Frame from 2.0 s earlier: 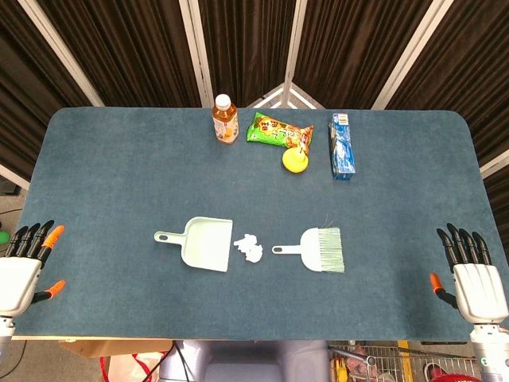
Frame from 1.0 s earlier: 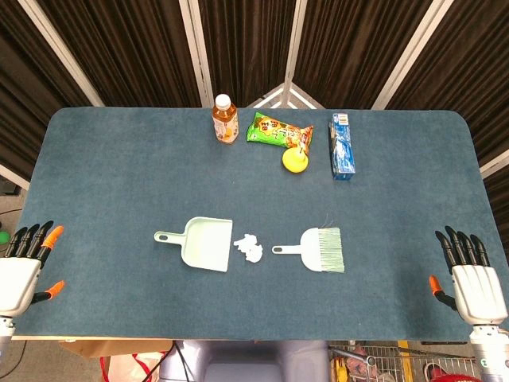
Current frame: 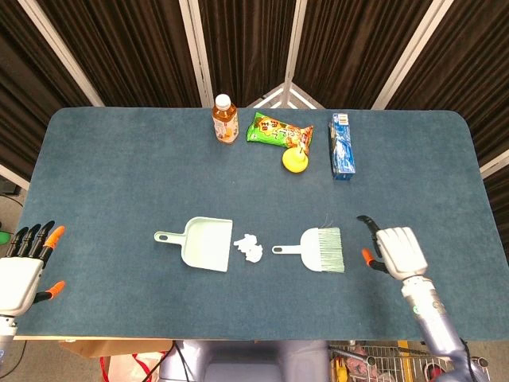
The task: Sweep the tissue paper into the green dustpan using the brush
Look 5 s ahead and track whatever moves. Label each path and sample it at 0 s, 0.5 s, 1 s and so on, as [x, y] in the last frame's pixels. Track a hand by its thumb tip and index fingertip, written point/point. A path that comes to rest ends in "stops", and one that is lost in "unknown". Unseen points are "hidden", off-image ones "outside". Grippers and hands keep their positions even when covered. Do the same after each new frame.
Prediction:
small green brush: [317, 250] [317, 250] [317, 250] [317, 250] [317, 250] [317, 250] [317, 250] [312, 248] [304, 245] [301, 238] [301, 229]
left robot hand: [64, 282]/[64, 227] [65, 283]/[66, 228] [65, 283]/[65, 228] [65, 282]/[66, 228] [66, 282]/[67, 227] [66, 282]/[67, 227] [66, 282]/[67, 227] [66, 282]/[67, 227] [66, 282]/[67, 227] [78, 268]/[83, 214] [105, 248]/[115, 204]
right robot hand: [364, 250]/[358, 217] [317, 255]/[312, 237] [299, 255]/[295, 238] [295, 257]/[292, 242] [292, 258]/[289, 243] [288, 257]/[285, 243] [290, 256]/[288, 245] [286, 253]/[285, 243] [283, 248]/[282, 237] [286, 237]/[284, 225] [290, 227]/[289, 214]

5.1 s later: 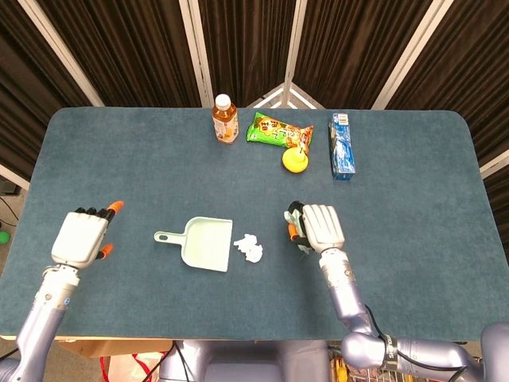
green dustpan: [202, 243] [202, 243] [202, 243] [206, 246] [211, 250] [211, 252] [215, 254] [219, 255] [220, 257] stops
small green brush: [301, 228] [301, 228] [301, 229] [301, 230] [300, 231] [300, 232] [282, 240] [258, 248] [261, 243] [282, 249] [266, 261]
crumpled white tissue paper: [249, 247] [249, 247] [249, 247] [251, 248] [253, 249] [253, 249] [252, 249] [248, 253] [241, 264] [244, 266] [244, 267]
left robot hand: [111, 244]/[122, 202] [130, 251]/[141, 216] [152, 250]/[161, 222] [167, 251]/[176, 226] [174, 254]/[182, 230] [175, 256]/[182, 235] [180, 257]/[184, 239] [184, 258]/[187, 241] [185, 259]/[189, 241] stops
right robot hand: [291, 225]/[289, 213] [293, 225]/[292, 213] [294, 226]/[292, 213] [293, 227]/[291, 214] [291, 228]/[290, 216] [292, 230]/[290, 218] [277, 237]/[274, 224] [255, 243]/[251, 229] [259, 236]/[256, 222] [279, 244]/[277, 229] [265, 254]/[262, 241]

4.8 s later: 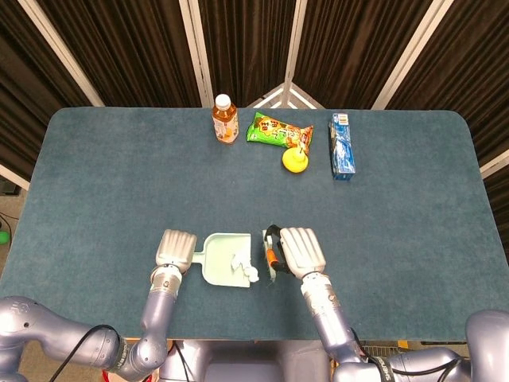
small green brush: [270, 256] [260, 268] [237, 272] [240, 258] [266, 251] [276, 244] [304, 227] [353, 211] [354, 215] [347, 220] [347, 221]
crumpled white tissue paper: [244, 267] [245, 267] [228, 269] [224, 270] stops
left robot hand: [186, 263]/[189, 244] [187, 263]/[191, 244] [191, 263]/[195, 244] [190, 263]/[194, 244] [190, 265]/[195, 244] [189, 270]/[200, 227] [184, 258]/[195, 211] [158, 248]/[166, 199] [142, 253]/[149, 199] [129, 262]/[134, 205] [102, 278]/[106, 221]
right robot hand: [270, 251]/[266, 237] [257, 260]/[255, 246] [237, 264]/[234, 250] [238, 253]/[235, 239] [262, 244]/[260, 228] [274, 235]/[273, 220] [302, 219]/[301, 205] [350, 203]/[351, 189] [361, 217]/[361, 187] [361, 234]/[359, 190] [380, 256]/[378, 209]

